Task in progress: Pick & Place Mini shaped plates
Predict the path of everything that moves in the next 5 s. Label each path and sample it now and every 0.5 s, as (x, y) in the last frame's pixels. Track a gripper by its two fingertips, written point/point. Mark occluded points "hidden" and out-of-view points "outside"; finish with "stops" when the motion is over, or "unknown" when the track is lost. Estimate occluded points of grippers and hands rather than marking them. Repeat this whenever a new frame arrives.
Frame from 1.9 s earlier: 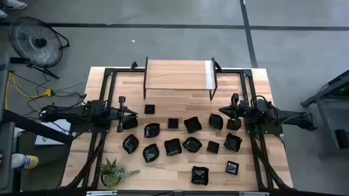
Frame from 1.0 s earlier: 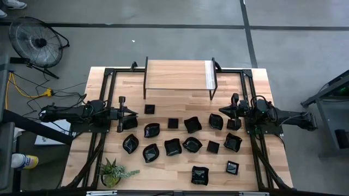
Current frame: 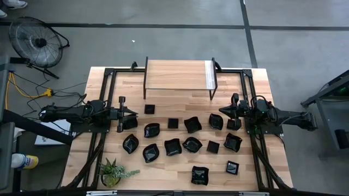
robot's right gripper: (219, 110)/(219, 109) (219, 110)/(219, 109) (219, 110)/(219, 109) (219, 106)/(219, 105) (226, 90)/(226, 89) (222, 89)/(222, 88) (216, 98)/(216, 98) (224, 103)/(224, 103) (228, 104)/(228, 103) (234, 114)/(234, 114) (234, 117)/(235, 114)

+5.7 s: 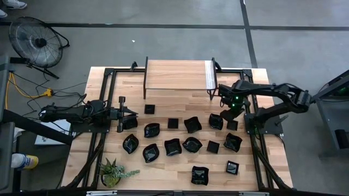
robot's right gripper: (232, 120)/(236, 117) (229, 121)/(233, 120) (228, 123)/(233, 122) (226, 124)/(230, 123) (226, 123)/(230, 122) (227, 124)/(232, 123) (226, 124)/(231, 123) (227, 124)/(231, 123) (226, 124)/(229, 124) stops

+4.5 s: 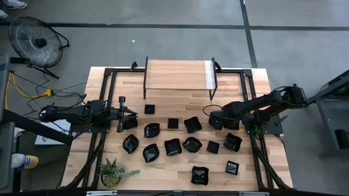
small black square plate: (234, 125) (233, 124) (232, 123) (232, 123) (232, 123) (232, 123) (232, 123) (230, 119) (223, 98) (216, 78) hidden
robot's right gripper: (228, 126)/(230, 125) (228, 125)/(228, 125) (226, 125)/(229, 125) (226, 125)/(229, 124) (226, 124)/(229, 124) (226, 126)/(228, 125) (228, 125)/(228, 125) (229, 120)/(229, 120) (219, 95)/(219, 95) (209, 76)/(209, 76) (204, 74)/(204, 74)

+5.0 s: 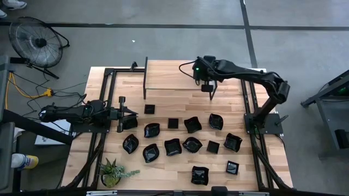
robot's right gripper: (204, 74)/(204, 74) (202, 75)/(202, 75) (202, 78)/(202, 75) (194, 76)/(194, 71) (194, 82)/(194, 78) (205, 110)/(205, 106) (211, 136)/(211, 132) (215, 141)/(215, 137) (216, 144)/(216, 140) (214, 144)/(214, 140) (213, 144)/(214, 141)

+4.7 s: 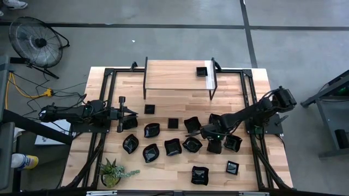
small black square plate: (213, 147) (213, 147) (213, 147) (210, 129) (207, 105) (204, 86) (203, 75) (202, 67) stops
robot's right gripper: (213, 145)/(214, 141) (213, 143)/(214, 142) (214, 144)/(214, 144) (209, 132)/(209, 132) (209, 102)/(209, 102) (210, 81)/(210, 81) (210, 66)/(210, 66) (206, 66)/(206, 66) stops

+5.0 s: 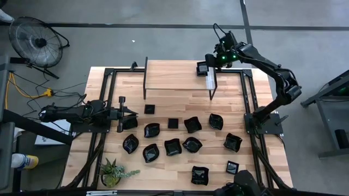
robot's right gripper: (207, 66)/(207, 66) (207, 66)/(207, 66) (206, 67)/(206, 67) (206, 69)/(206, 69) (206, 68)/(206, 68) (205, 68)/(208, 67) (210, 71)/(213, 70) (213, 90)/(215, 86) (216, 109)/(217, 105) (220, 134)/(221, 130) (225, 149)/(224, 144)

